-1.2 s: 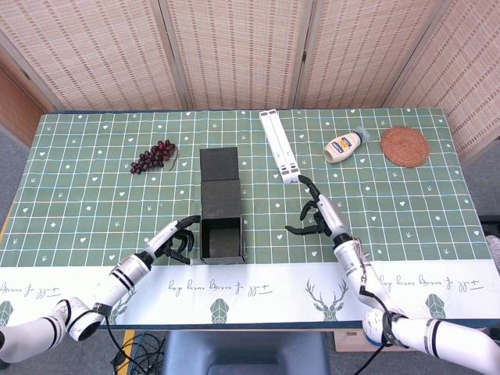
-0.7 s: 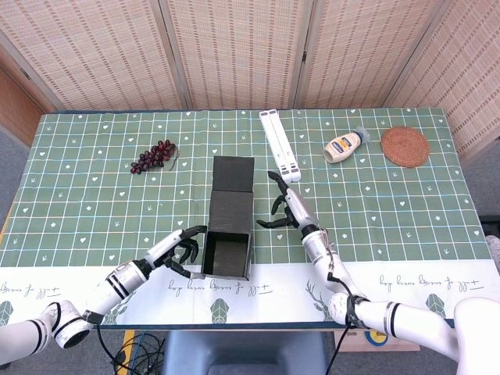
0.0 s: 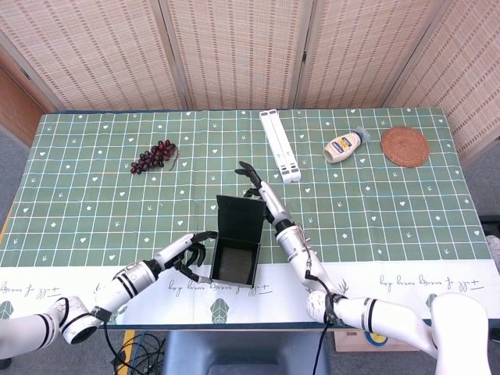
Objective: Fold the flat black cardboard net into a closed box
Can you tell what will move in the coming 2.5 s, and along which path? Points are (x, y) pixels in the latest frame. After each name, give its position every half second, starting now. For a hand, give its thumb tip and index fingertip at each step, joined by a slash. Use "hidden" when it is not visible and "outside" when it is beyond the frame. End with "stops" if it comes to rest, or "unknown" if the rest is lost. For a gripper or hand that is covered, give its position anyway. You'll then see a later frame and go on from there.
black cardboard box: (237, 241) (233, 251) (231, 246) (228, 243) (226, 238) (225, 232)
left robot hand: (209, 280)/(217, 234) (207, 266)/(215, 222) (205, 256)/(209, 214) (197, 253)/(198, 205) (184, 254)/(186, 199) (177, 253)/(179, 197)
right robot hand: (241, 211)/(239, 162) (223, 237)/(222, 181) (230, 250)/(213, 197) (234, 253)/(211, 205) (238, 254)/(212, 214) (238, 250)/(220, 222)

